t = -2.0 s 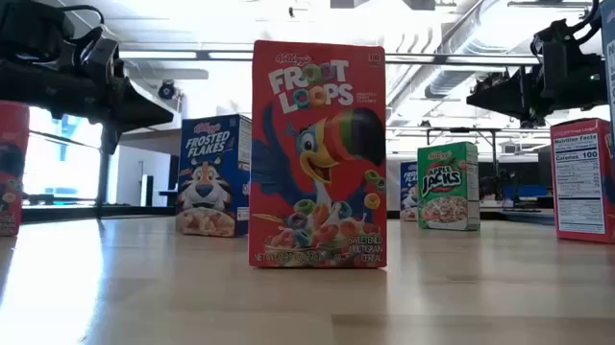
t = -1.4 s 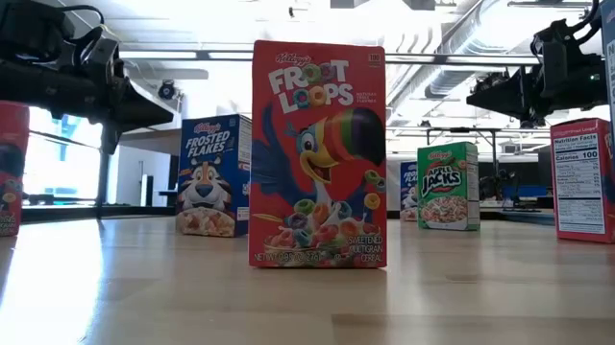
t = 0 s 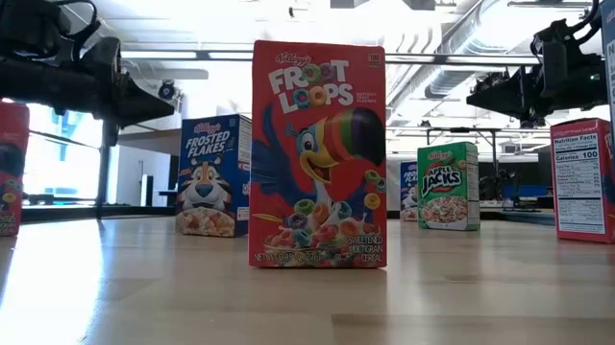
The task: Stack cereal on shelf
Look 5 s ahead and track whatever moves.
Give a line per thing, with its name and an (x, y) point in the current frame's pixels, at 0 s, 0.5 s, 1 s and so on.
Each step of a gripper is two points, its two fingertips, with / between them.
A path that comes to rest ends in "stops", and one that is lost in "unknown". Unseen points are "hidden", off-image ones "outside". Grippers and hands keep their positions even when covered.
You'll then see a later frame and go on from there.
red Froot Loops box: (4, 169) (4, 169) (4, 169) (4, 169) (4, 169) (4, 169) (4, 169) (12, 161) (52, 125) (92, 89) (158, 78)
robot's left gripper: (173, 112)/(173, 111) (173, 67)/(173, 67) (165, 9)/(165, 9) (189, 37)/(189, 36) (86, 59)/(87, 47) (4, 71)/(0, 52) outside outside outside (79, 67)/(75, 59) (186, 39)/(184, 34)

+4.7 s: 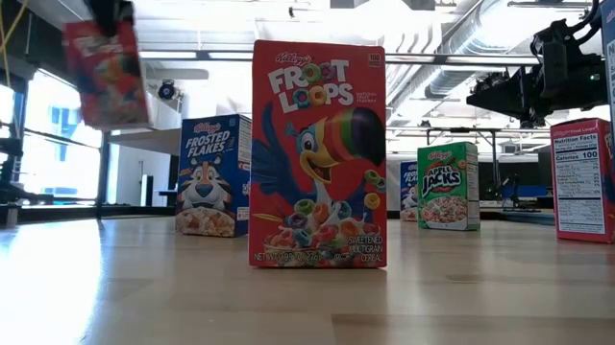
red Froot Loops box: (108, 75) (192, 81) (242, 87) (242, 92) (241, 92) (238, 96) (233, 102) (229, 109) (230, 114) stops
robot's left gripper: (117, 45)/(114, 37) (219, 49)/(217, 47) (237, 75)/(234, 74) (239, 74)/(236, 73) (238, 75)/(234, 74) (234, 81)/(230, 79) (229, 95)/(224, 94) (229, 89)/(223, 89) (228, 64)/(225, 64) (196, 76)/(198, 76) (212, 99)/(213, 99)

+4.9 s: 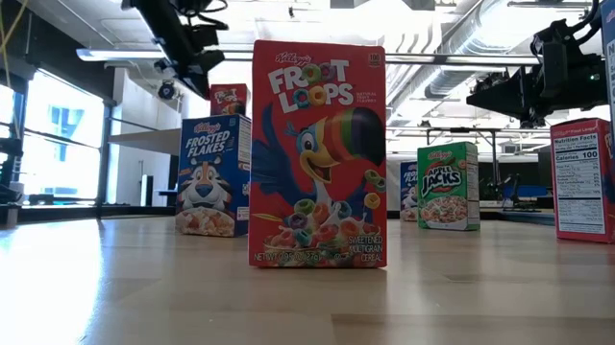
robot's left gripper: (210, 99)/(211, 99) (220, 97)/(221, 97) (209, 80)/(210, 80) (256, 92)/(257, 91) (248, 106)/(250, 107) (206, 105)/(207, 105) (214, 112)/(216, 112) (214, 113)/(216, 114) (209, 110)/(211, 110) (227, 74)/(228, 73) (226, 70)/(226, 69)
robot's right gripper: (466, 100)/(466, 100) (466, 100)/(466, 100) (466, 100)/(466, 100) (466, 100)/(466, 100) (466, 100)/(466, 100) (466, 100)/(466, 100) (466, 100)/(466, 100) (466, 100)/(466, 100) (466, 100)/(466, 100) (466, 100)/(466, 100) (475, 46)/(475, 46)

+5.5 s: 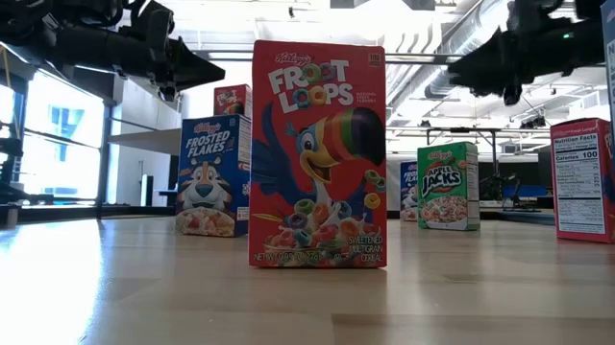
green Apple Jacks box: (448, 186) (448, 186) (448, 186) (439, 165) (419, 112) (398, 59) (319, 51) hidden hidden hidden hidden
robot's left gripper: (225, 74)/(225, 74) (225, 77)/(225, 76) (224, 84)/(224, 83) (224, 85)/(224, 84) (222, 90)/(222, 89) (221, 93)/(221, 93) (222, 89)/(222, 88) stops
robot's right gripper: (445, 71)/(447, 84) (429, 115)/(447, 128) (439, 147)/(461, 152) (435, 165)/(457, 170) (436, 162)/(451, 166) (403, 28)/(410, 41) (319, 50)/(322, 57) (299, 86)/(301, 92) (292, 88)/(296, 93) (292, 67)/(297, 70) (324, 60)/(325, 61)

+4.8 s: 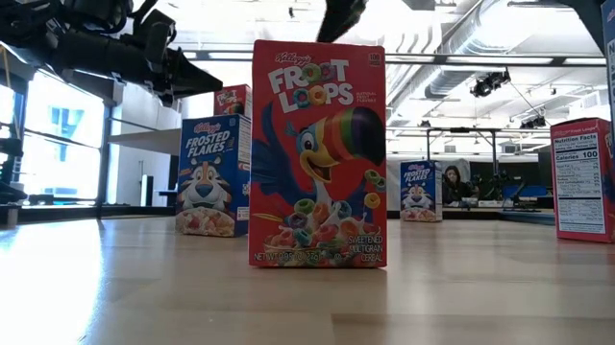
robot's right gripper: (319, 46)/(322, 49) (318, 85)/(318, 86) (305, 107)/(305, 107) (296, 109)/(296, 109) (296, 109)/(296, 109) (307, 97)/(307, 97) (301, 85)/(301, 85) (302, 85)/(302, 85) (312, 89)/(312, 89) (311, 87)/(311, 87) (307, 104)/(307, 104)

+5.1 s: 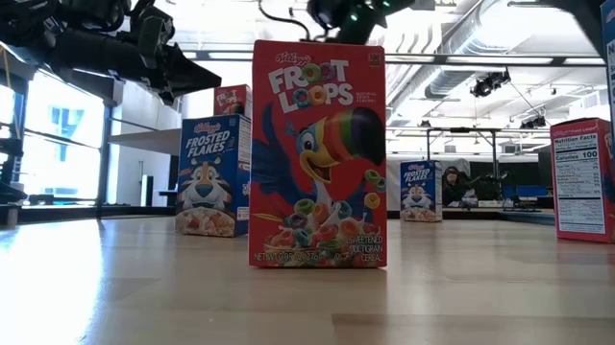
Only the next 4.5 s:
blue Frosted Flakes box: (421, 191) (421, 191) (421, 191) (421, 191) (421, 191) (421, 191) (415, 181) (392, 109) hidden hidden
robot's right gripper: (311, 110)/(311, 110) (375, 84)/(375, 84) (412, 123)/(419, 125) (414, 150)/(427, 151) (419, 166)/(431, 165) (419, 177)/(429, 177) (415, 171)/(422, 172) (393, 92)/(400, 96) (356, 42)/(362, 49) (338, 79)/(344, 85)

